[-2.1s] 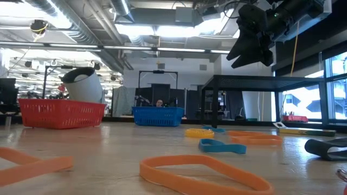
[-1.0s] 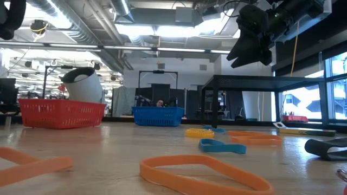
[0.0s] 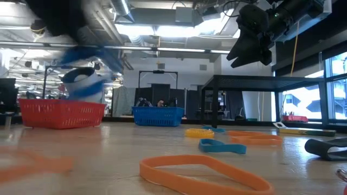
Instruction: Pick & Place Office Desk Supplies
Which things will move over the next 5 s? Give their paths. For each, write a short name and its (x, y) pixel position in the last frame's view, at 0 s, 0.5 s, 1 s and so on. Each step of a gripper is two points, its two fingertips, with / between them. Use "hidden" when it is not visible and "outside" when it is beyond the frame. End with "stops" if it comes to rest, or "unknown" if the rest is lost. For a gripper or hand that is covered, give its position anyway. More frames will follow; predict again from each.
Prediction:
blue elastic band: (91, 72) hidden hidden (106, 8) hidden hidden hidden hidden hidden hidden hidden
robot's left gripper: (100, 54)/(100, 53) outside outside outside outside outside outside outside (126, 48)/(127, 42) (190, 88)/(186, 90) (198, 132)/(192, 137)

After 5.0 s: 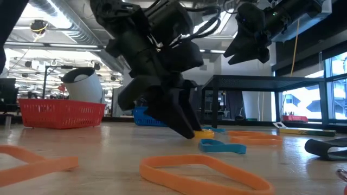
yellow spiral hair tie: (200, 133) (186, 133) (168, 128) (184, 23) (176, 14) (146, 15) hidden hidden hidden hidden hidden
robot's left gripper: (198, 132)/(192, 137) (175, 147)/(173, 148) (174, 123)/(173, 123) (187, 12)/(187, 11) outside (159, 15)/(160, 13) (3, 34)/(3, 33) outside outside outside outside
robot's right gripper: (224, 57)/(228, 63) (224, 56)/(229, 64) (224, 57)/(229, 64) (225, 57)/(229, 64) (224, 57)/(230, 65) (224, 57)/(230, 65) (224, 57)/(230, 65) (224, 57)/(230, 65) (224, 57)/(230, 65) (225, 54)/(230, 64) (240, 43)/(235, 56)

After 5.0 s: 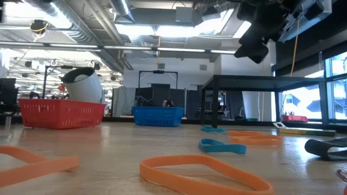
orange rubber band: (247, 134) (247, 134) (247, 134) (243, 129) (221, 106) (188, 62) (173, 15) (166, 6) (147, 24) (139, 45) (153, 69)
robot's left gripper: outside (64, 34)/(67, 26) (82, 35)/(85, 28) (87, 35)/(91, 29) (105, 31)/(109, 26) (145, 21)/(150, 12) (170, 5)/outside (170, 2)/(171, 2) (163, 14)/(163, 14) (141, 44)/(142, 44) (157, 70)/(157, 70)
robot's right gripper: (240, 43)/(235, 56) (241, 97)/(237, 101) (265, 139)/(252, 137) (259, 140)/(256, 139) (240, 116)/(240, 116) (189, 48)/(189, 48) outside outside (182, 4)/(182, 14) outside outside

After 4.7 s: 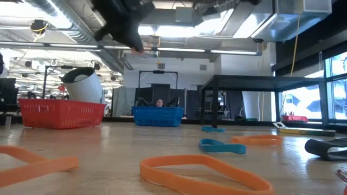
orange rubber band: (140, 52) (161, 80) (158, 99) hidden hidden hidden hidden hidden hidden hidden hidden
green spiral hair tie: hidden hidden hidden hidden hidden hidden hidden hidden hidden (276, 84) (239, 44)
robot's left gripper: (143, 53)/(143, 53) (159, 82)/(159, 82) (156, 101)/(157, 101) (155, 98)/(162, 97) (163, 65)/(170, 61) (166, 52)/(172, 46) (166, 51)/(173, 45) (166, 51)/(173, 45) (167, 51)/(173, 45) (174, 42)/(177, 35) (177, 24)/(179, 15)
robot's right gripper: outside outside outside (270, 15)/(272, 26) (346, 75)/outside outside outside outside outside (300, 89)/(300, 89) (223, 31)/(223, 32)

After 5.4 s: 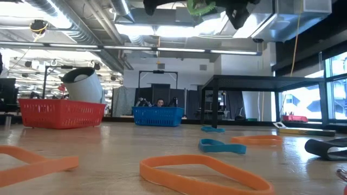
teal rubber band: (213, 129) (213, 129) (213, 129) (213, 129) (213, 129) (213, 129) (213, 129) (213, 129) (213, 129) (213, 129) (208, 111)
robot's left gripper: outside (199, 12)/outside (201, 5)/(201, 4) (184, 31)/(184, 30) outside outside outside outside outside outside outside/(6, 32)
robot's right gripper: (207, 0)/(207, 2) outside outside outside/(214, 15) (258, 38)/(254, 53) (259, 65)/(257, 75) (254, 87)/(253, 93) (240, 93)/(240, 99) (224, 102)/(225, 105) (221, 127)/(217, 123) (219, 135)/(216, 133)

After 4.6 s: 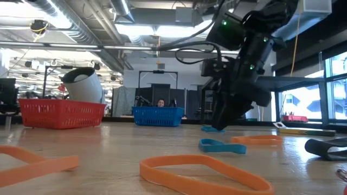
teal rubber band: (213, 129) (207, 106) (201, 83) (195, 54) (193, 10) (200, 10) (191, 11) (190, 13) (188, 13) (177, 42) (169, 89)
robot's left gripper: outside (14, 40)/(21, 35) (75, 39)/(81, 33) (124, 21)/(127, 18) outside (186, 1)/outside (188, 5)/(188, 2) (188, 4)/(188, 4) (187, 6)/(187, 6) (178, 42)/(179, 42) (168, 90)/(168, 90)
robot's right gripper: (218, 129)/(213, 124) (219, 135)/(216, 134) (213, 117)/(213, 117) (196, 38)/(195, 38) outside outside outside outside outside outside (341, 10)/(337, 22)

